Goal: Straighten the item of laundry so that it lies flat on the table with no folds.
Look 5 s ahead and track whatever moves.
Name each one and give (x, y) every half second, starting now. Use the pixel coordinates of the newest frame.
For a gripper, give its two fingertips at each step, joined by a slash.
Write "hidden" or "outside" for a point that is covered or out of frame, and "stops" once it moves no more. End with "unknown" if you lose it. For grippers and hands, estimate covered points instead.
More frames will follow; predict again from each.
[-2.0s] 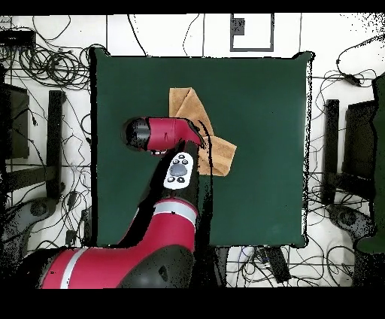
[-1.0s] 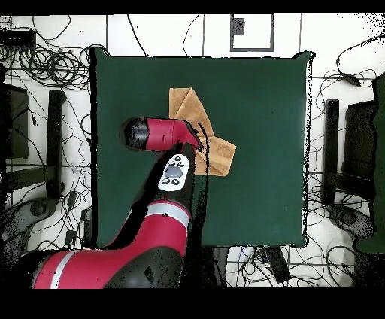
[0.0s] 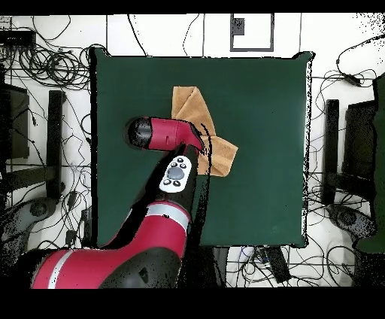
tan towel: (195, 137) (203, 136) (214, 137) (214, 137) (214, 137) (214, 136) (215, 136) (216, 135) stops
gripper: (169, 135)/(169, 135) (178, 131)/(178, 131) (189, 131)/(189, 131) (189, 130)/(189, 130) (188, 129)/(188, 129) (189, 128)/(189, 128) (194, 128)/(194, 128) (201, 124)/(201, 124) (210, 121)/(210, 121) (218, 125)/(218, 125) (219, 129)/(219, 129)

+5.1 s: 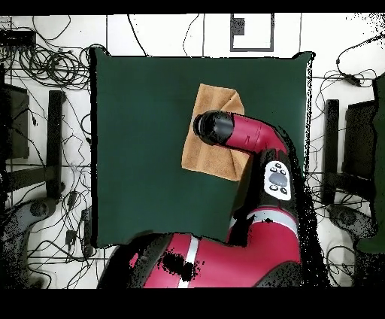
gripper: (220, 129)/(220, 129) (221, 130)/(221, 130) (223, 132)/(223, 132) (234, 131)/(234, 131) (236, 130)/(236, 130) (240, 131)/(240, 131) (250, 134)/(250, 134) (258, 137)/(258, 137) (260, 136)/(260, 136) stops

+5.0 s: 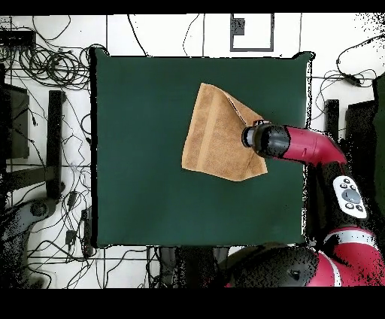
gripper: (260, 134)/(260, 134) (260, 134)/(260, 134) (260, 134)/(260, 134) (259, 134)/(259, 134) (254, 134)/(254, 134) (247, 132)/(247, 132) (248, 132)/(248, 132) (252, 133)/(252, 133) (250, 135)/(250, 135) (251, 134)/(251, 134) (249, 130)/(249, 130)

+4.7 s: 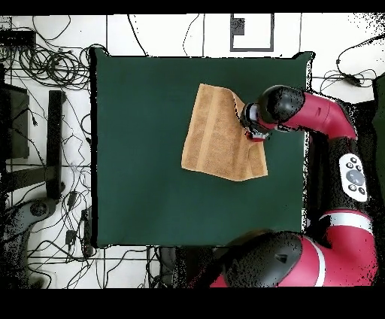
tan towel: (225, 134) (226, 134) (228, 134) (231, 133) stops
gripper: (252, 133)/(252, 133) (249, 129)/(249, 129) (255, 125)/(255, 125) (263, 124)/(263, 124) (264, 122)/(264, 122) (265, 120)/(265, 120) (268, 116)/(268, 116) stops

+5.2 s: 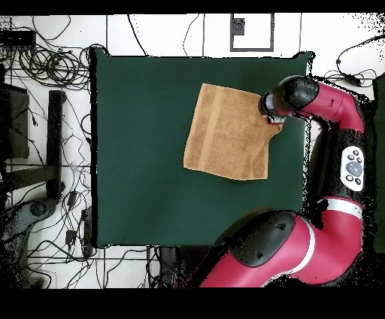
tan towel: (233, 132) (234, 133) (235, 133) (237, 133) (238, 132) (244, 129) stops
gripper: (270, 115)/(270, 115) (271, 114)/(271, 114) (274, 112)/(274, 112) (278, 109)/(278, 109) (280, 108)/(280, 108) (286, 103)/(286, 103) (285, 100)/(284, 112) (284, 100)/(283, 112) (284, 100)/(283, 112) (284, 100)/(283, 111) (287, 95)/(286, 107)

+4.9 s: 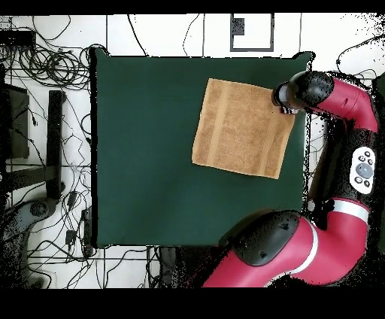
gripper: (286, 97)/(285, 109) (289, 95)/(288, 107) (294, 92)/(293, 104) (287, 85)/(287, 99) (273, 86)/(273, 99) (268, 88)/(267, 101) (265, 90)/(265, 103) (263, 98)/(263, 98) (262, 96)/(262, 96) (262, 88)/(262, 88) (265, 84)/(265, 84)

